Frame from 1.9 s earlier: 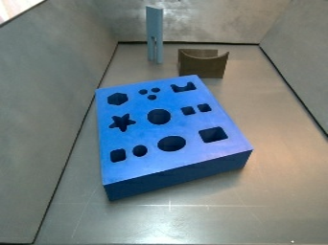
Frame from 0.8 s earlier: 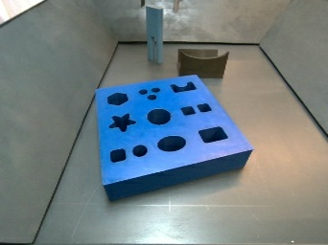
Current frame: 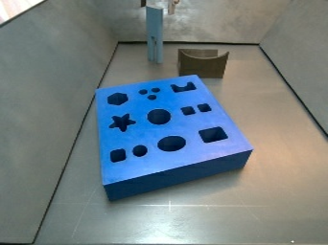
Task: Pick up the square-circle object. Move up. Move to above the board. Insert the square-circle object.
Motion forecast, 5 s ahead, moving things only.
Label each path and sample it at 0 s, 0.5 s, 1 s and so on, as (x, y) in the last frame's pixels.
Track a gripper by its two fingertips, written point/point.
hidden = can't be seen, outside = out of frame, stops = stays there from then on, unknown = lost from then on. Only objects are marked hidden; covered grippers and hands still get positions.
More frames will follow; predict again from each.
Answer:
light blue square-circle peg: (155, 34) (155, 34) (155, 34) (155, 33) (153, 33) (154, 29) (153, 17) (140, 3) (132, 0) (133, 0) (136, 0)
gripper: (171, 14)/(146, 8) (170, 21)/(146, 15) (169, 27)/(146, 20) (163, 26)/(152, 23) (161, 27)/(150, 23) (162, 24)/(152, 21) (162, 6)/(150, 3) outside outside outside outside

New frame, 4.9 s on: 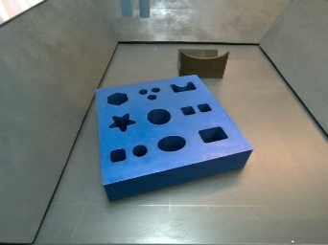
light blue square-circle peg: (134, 0) (142, 0) (150, 0) (146, 0) (138, 15) (129, 56) (126, 88) (134, 95) (133, 98) (127, 104) (119, 117)
gripper: outside outside outside outside outside (149, 36)/(115, 37) (140, 67)/(106, 71) (153, 81)/(121, 83) (151, 80)/(120, 83) (143, 90)/(113, 93) (135, 101)/(107, 105)

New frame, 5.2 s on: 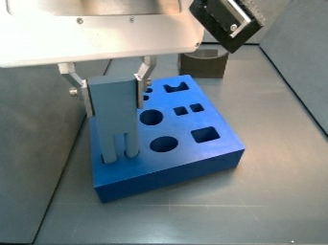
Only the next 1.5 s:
light blue square-circle peg: (116, 124) (137, 113) (141, 118) (124, 132)
blue board with shaped holes: (157, 132) (170, 122) (172, 122) (162, 128)
gripper: (133, 107)/(104, 111) (154, 96)/(129, 100) (157, 101)/(132, 106) (134, 120)/(108, 126)

